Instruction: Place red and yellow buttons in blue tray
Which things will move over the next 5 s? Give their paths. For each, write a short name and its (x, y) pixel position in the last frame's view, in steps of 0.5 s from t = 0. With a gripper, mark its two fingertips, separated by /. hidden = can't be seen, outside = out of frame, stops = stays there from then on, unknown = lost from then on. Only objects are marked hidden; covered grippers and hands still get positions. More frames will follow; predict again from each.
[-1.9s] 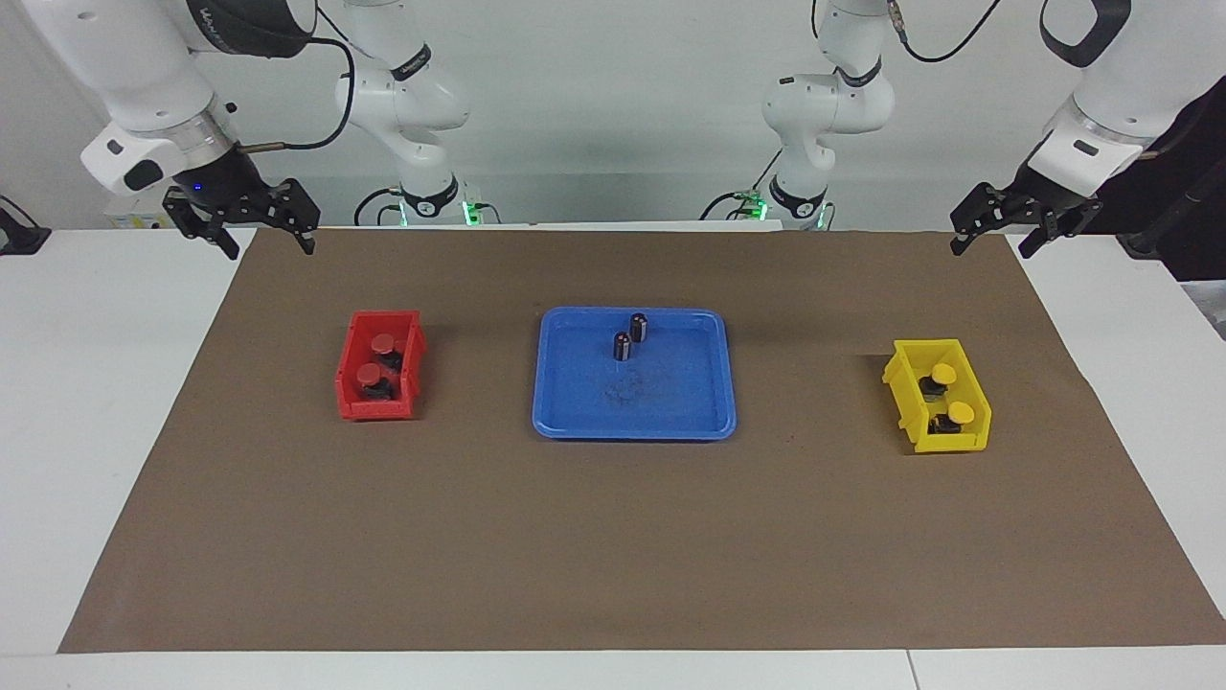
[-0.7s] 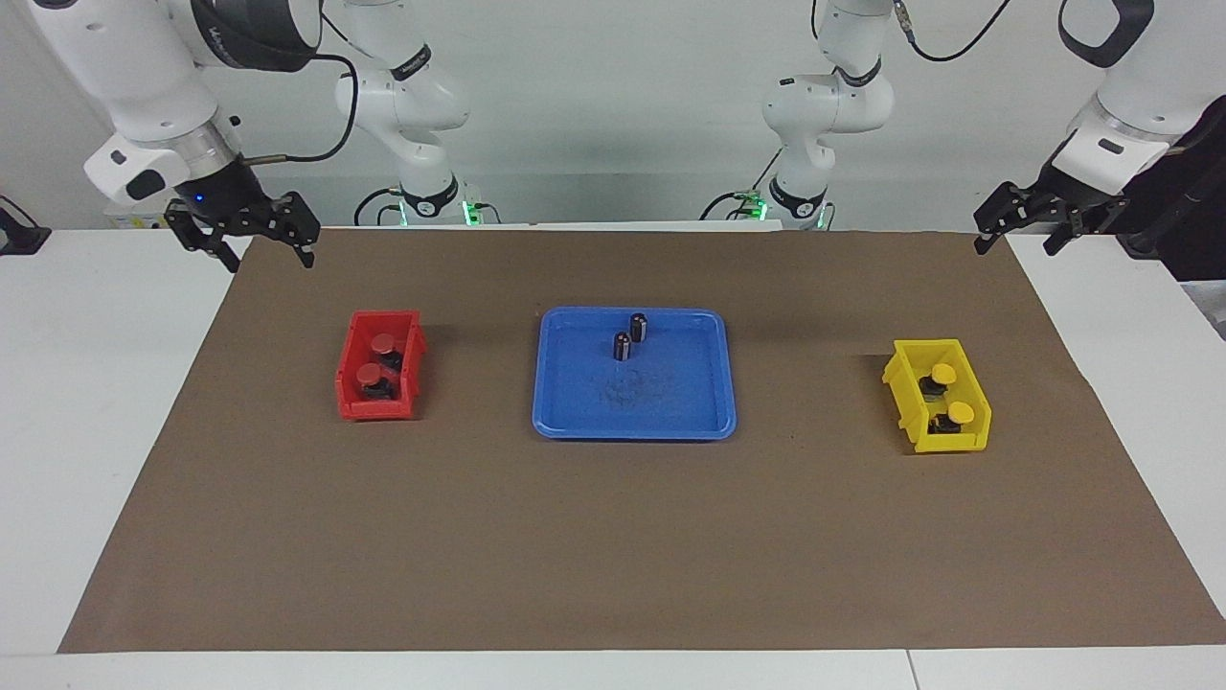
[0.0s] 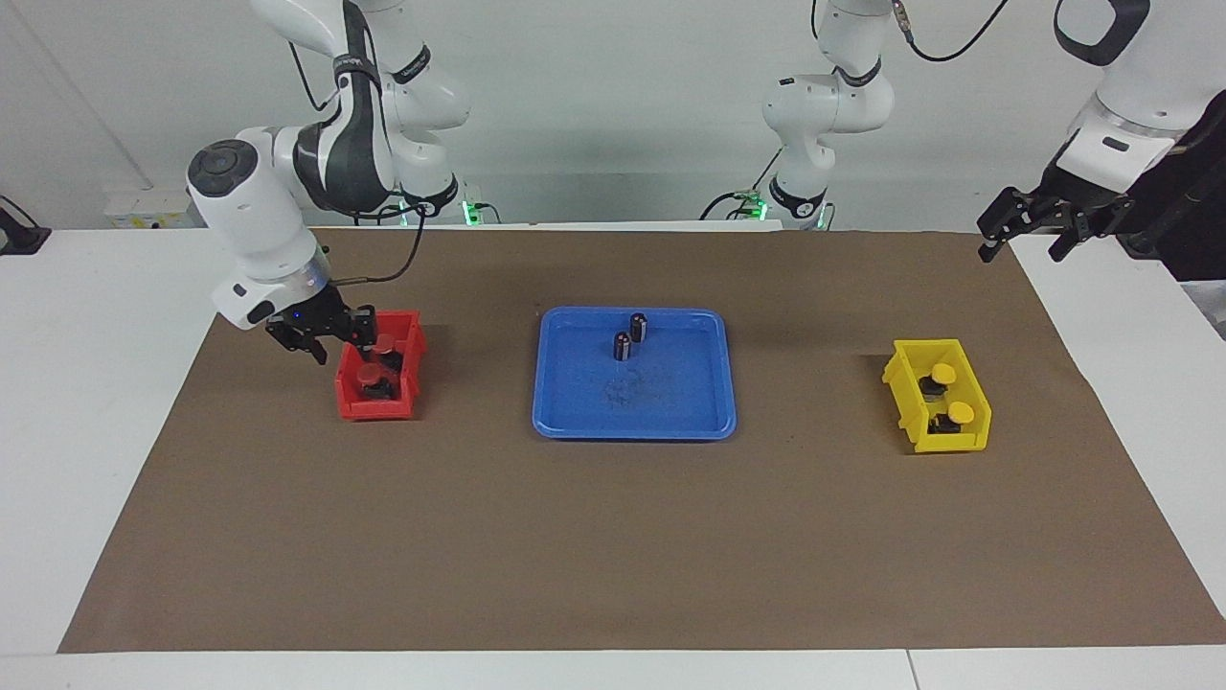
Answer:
red push button: (376, 383) (376, 383) (376, 383) (376, 383) (376, 383) (388, 365) (545, 358) (626, 367) (624, 378) stops
yellow push button: (952, 420) (952, 420) (952, 420) (952, 420) (952, 420) (952, 420) (952, 420) (952, 420) (954, 419) (945, 407) (786, 389)
robot's left gripper: (989, 259)/(1055, 257) (990, 268)/(1053, 264) (989, 271)/(1053, 267) (989, 271)/(1052, 267) (999, 284)/(1055, 280) (979, 392)/(1023, 386) (959, 420)/(999, 415) (948, 422)/(988, 417) (947, 421)/(970, 419) (978, 392)/(1003, 389) (748, 389)/(773, 386)
robot's right gripper: (326, 362)/(367, 359) (340, 372)/(375, 370) (352, 378)/(385, 375) (354, 379)/(387, 377) (360, 380)/(384, 378) (347, 357)/(374, 356) (547, 355)/(574, 355) (616, 365)/(640, 366) (613, 375)/(635, 376) (593, 374)/(638, 378) (401, 332)/(452, 335)

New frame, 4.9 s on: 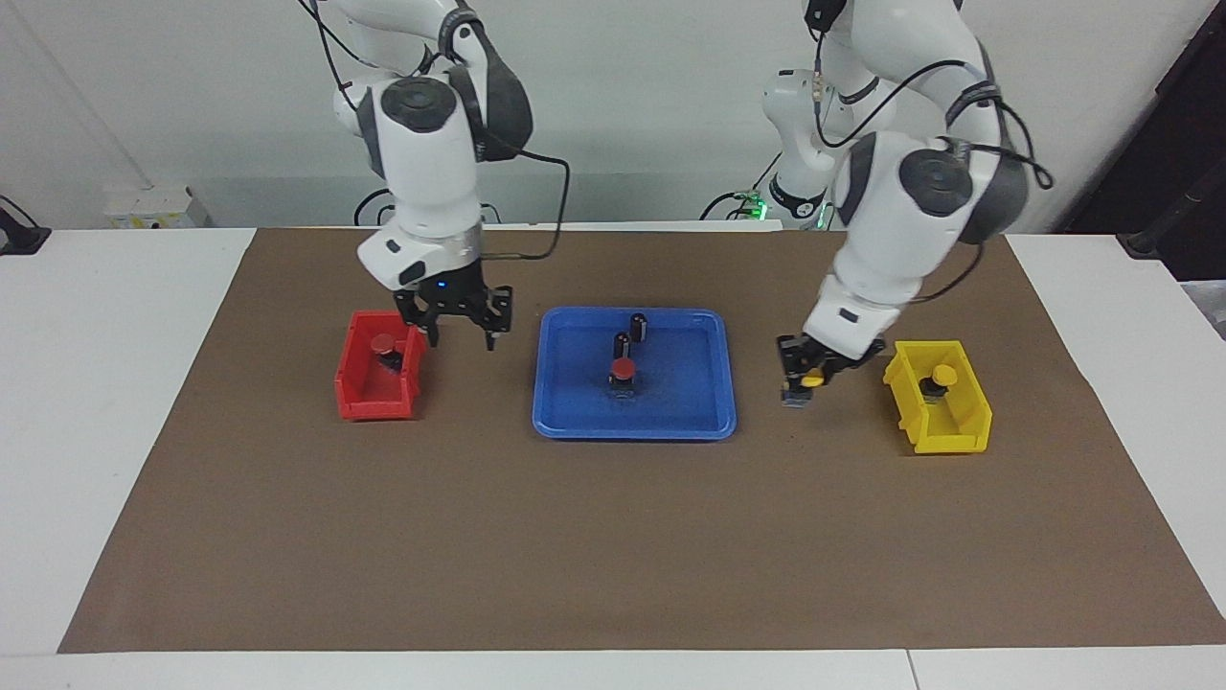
red push button: (387, 353) (387, 353) (387, 353) (387, 353) (387, 353) (387, 353) (382, 342) (471, 352) (559, 364) (569, 378) (570, 377)
yellow push button: (803, 387) (710, 398) (673, 396) stops
robot's left gripper: (796, 385)/(821, 382) (667, 403)/(690, 401) (661, 394)/(684, 393) (672, 369)/(724, 364) (895, 315)/(951, 311) (974, 346)/(1020, 341) (953, 370)/(989, 367) (938, 378)/(973, 375) (929, 380)/(965, 378) stops
robot's right gripper: (433, 342)/(485, 346) (340, 326)/(385, 323) (346, 337)/(383, 336) (360, 349)/(397, 347) (364, 347)/(400, 345) (367, 347)/(395, 345) (365, 338)/(389, 336) (447, 331)/(474, 330) (547, 357)/(571, 357) (557, 372)/(580, 371) (505, 352)/(563, 356)

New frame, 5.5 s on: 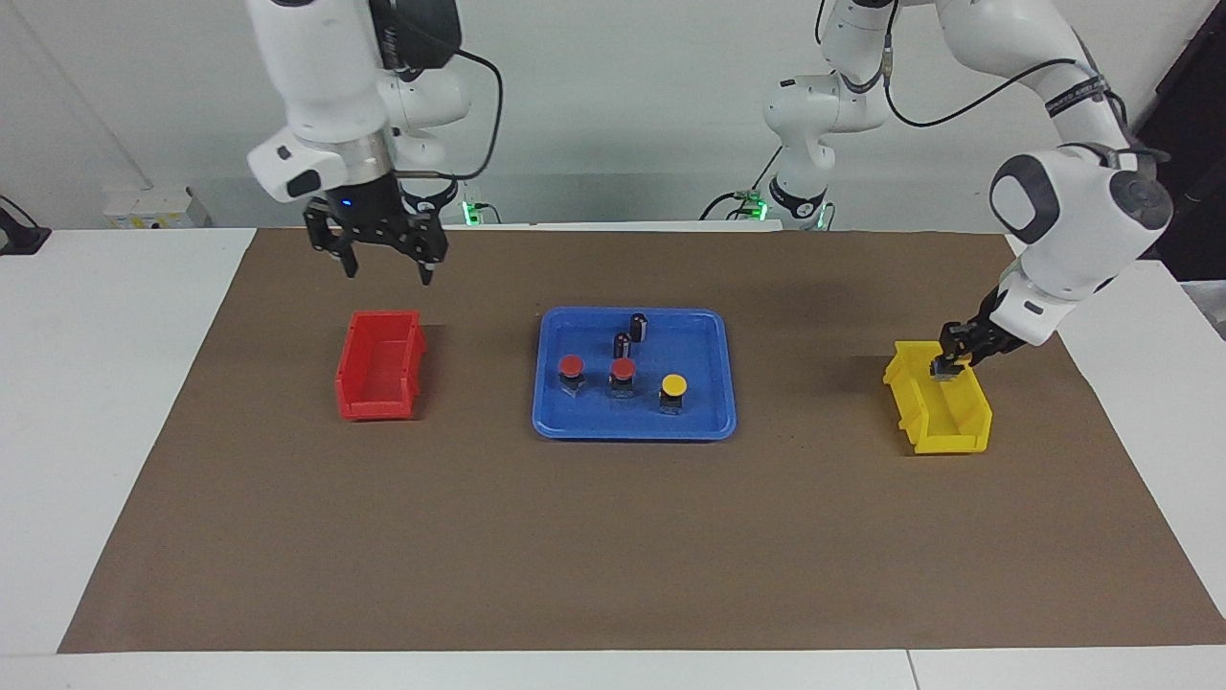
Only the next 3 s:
yellow push button: (950, 362) (847, 359) (769, 370) (718, 378) stops
robot's left gripper: (946, 366)/(968, 364) (812, 363)/(835, 359) (715, 378)/(737, 376) (705, 379)/(727, 377) (694, 385)/(727, 382) (727, 358)/(781, 354) (871, 298)/(930, 294)
robot's right gripper: (356, 273)/(425, 281) (205, 220)/(277, 226) (215, 239)/(284, 242) stops

